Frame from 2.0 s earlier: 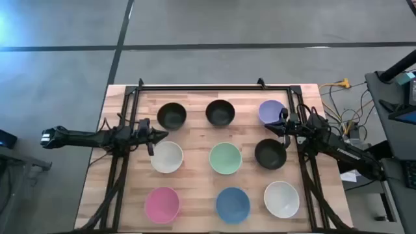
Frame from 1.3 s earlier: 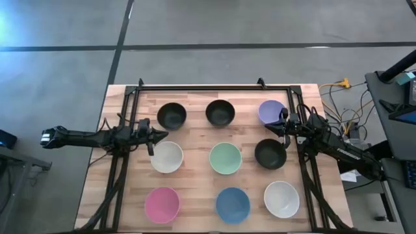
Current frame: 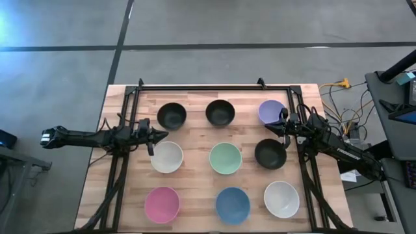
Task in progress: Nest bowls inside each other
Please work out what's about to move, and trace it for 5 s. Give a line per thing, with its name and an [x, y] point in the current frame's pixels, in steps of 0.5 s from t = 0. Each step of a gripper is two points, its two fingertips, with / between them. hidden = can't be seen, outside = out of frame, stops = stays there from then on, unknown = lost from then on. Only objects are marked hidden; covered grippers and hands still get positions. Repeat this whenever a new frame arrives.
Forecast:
robot's left gripper: [169, 135]/[169, 135] [169, 135]/[169, 135] [169, 135]/[169, 135] [169, 135]/[169, 135] [169, 135]/[169, 135] [169, 135]/[169, 135] [169, 135]/[169, 135] [169, 135]/[169, 135] [169, 135]/[169, 135] [169, 134]/[169, 134] [151, 117]/[151, 117]
robot's right gripper: [264, 125]/[264, 125] [264, 125]/[264, 125] [264, 125]/[264, 125] [264, 125]/[264, 125] [264, 125]/[264, 125] [264, 125]/[264, 125] [264, 125]/[264, 125] [264, 125]/[264, 125] [264, 125]/[264, 125] [265, 123]/[265, 123] [285, 113]/[285, 113]

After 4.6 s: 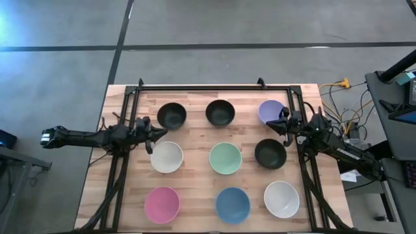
black bowl: [220, 113] [220, 113] [220, 113] [220, 113] [220, 113] [220, 113] [221, 113] [224, 113] [226, 113] [228, 118] [226, 150]
robot's left gripper: [169, 132]/[169, 132] [148, 119]/[148, 119] [194, 134]/[194, 134] [188, 121]/[188, 121] [171, 113]/[171, 113] [164, 111]/[164, 111] [165, 112]/[165, 112] [165, 112]/[165, 112] [165, 112]/[165, 112] [165, 112]/[165, 112] [170, 114]/[170, 114]
robot's right gripper: [266, 123]/[266, 123] [295, 111]/[295, 111] [253, 119]/[253, 119] [232, 108]/[232, 108] [227, 118]/[227, 116] [225, 127]/[223, 119] [226, 126]/[224, 119] [225, 127]/[225, 125] [227, 126]/[227, 126] [234, 130]/[234, 130] [234, 176]/[234, 176]

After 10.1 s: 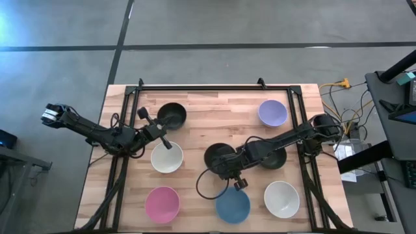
robot's left gripper: [175, 116]/[175, 116] [175, 116]/[175, 116] [175, 116]/[175, 116] [175, 116]/[175, 116] [175, 116]/[175, 116] [175, 116]/[175, 116] [175, 116]/[175, 116] [175, 116]/[175, 116] [175, 116]/[175, 116] [178, 119]/[178, 119] [179, 107]/[179, 107]
robot's right gripper: [224, 174]/[223, 173] [223, 170]/[222, 169] [223, 171]/[221, 167] [223, 170]/[221, 167] [222, 167]/[221, 165] [222, 167]/[221, 165] [221, 167]/[220, 165] [221, 168]/[221, 165] [222, 167]/[221, 164] [235, 155]/[235, 153] [255, 135]/[254, 133]

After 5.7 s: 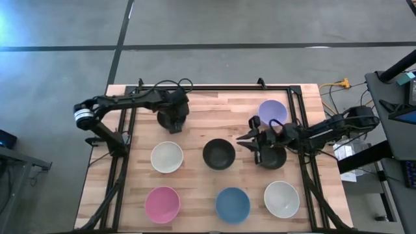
black bowl: [172, 116] [171, 116] [173, 115] [186, 127] [203, 143] [216, 152] [222, 149] [221, 151] stops
robot's left gripper: [181, 120]/[181, 120] [179, 121]/[181, 128] [176, 126]/[176, 127] [185, 137]/[185, 137] [191, 159]/[191, 159] [202, 159]/[202, 159] [208, 154]/[208, 154] [205, 157]/[205, 157] [205, 158]/[205, 158] [206, 158]/[206, 158] [211, 155]/[206, 157]
robot's right gripper: [236, 142]/[236, 139] [234, 142]/[234, 139] [234, 141]/[234, 139] [234, 141]/[234, 139] [234, 141]/[234, 138] [244, 140]/[244, 138] [258, 135]/[257, 133] stops

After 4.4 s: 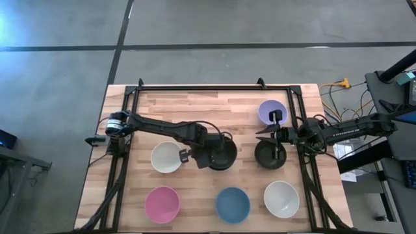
white bowl: [167, 157] [167, 157] [167, 157] [167, 157] [167, 157] [167, 157] [167, 157] [167, 157] [170, 155] [184, 147] [202, 143]
robot's left gripper: [206, 157]/[206, 157] [210, 156]/[205, 158] [208, 157]/[208, 157] [207, 160]/[207, 160] [197, 151]/[196, 152] [175, 174]/[175, 174] [170, 174]/[170, 177] [175, 166]/[176, 175] [175, 169]/[175, 172] [180, 161]/[180, 161] [191, 152]/[191, 152]
robot's right gripper: [256, 136]/[256, 134] [256, 137]/[256, 134] [255, 137]/[255, 134] [255, 137]/[255, 134] [255, 137]/[255, 135] [246, 146]/[246, 143] [249, 170]/[247, 168] [265, 199]/[262, 196] [268, 203]/[266, 200] [246, 161]/[246, 159] [281, 115]/[279, 114]

